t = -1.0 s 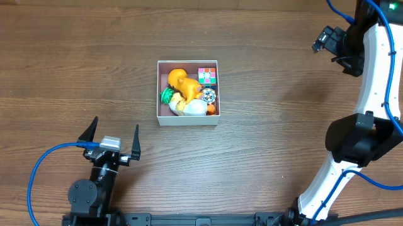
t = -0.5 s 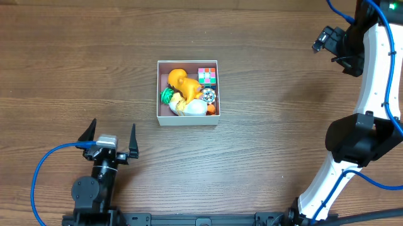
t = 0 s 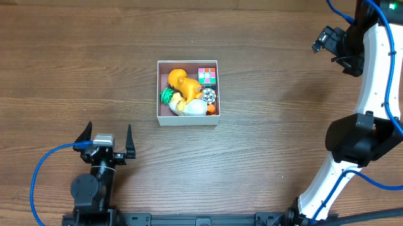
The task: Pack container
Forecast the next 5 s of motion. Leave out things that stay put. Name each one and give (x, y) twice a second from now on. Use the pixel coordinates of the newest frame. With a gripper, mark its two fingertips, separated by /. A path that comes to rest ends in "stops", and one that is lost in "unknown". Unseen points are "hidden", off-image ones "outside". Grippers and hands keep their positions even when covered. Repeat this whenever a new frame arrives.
robot's right gripper: (316, 52)/(343, 70) (316, 52)/(343, 70) (316, 52)/(343, 70) (316, 52)/(343, 70) (316, 52)/(343, 70) (316, 52)/(343, 70) (319, 46)/(346, 64) (352, 20)/(384, 42) outside (388, 40)/outside outside

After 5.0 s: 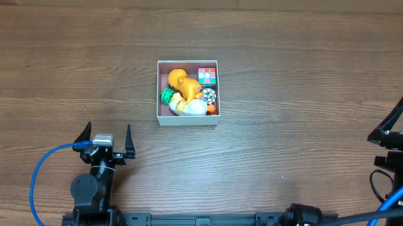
robot's right gripper: outside (399, 99)/outside (357, 112)/outside (329, 126)/(377, 125) (304, 118)/(344, 117) (286, 120)/(321, 120) (280, 124)/(313, 124) stops

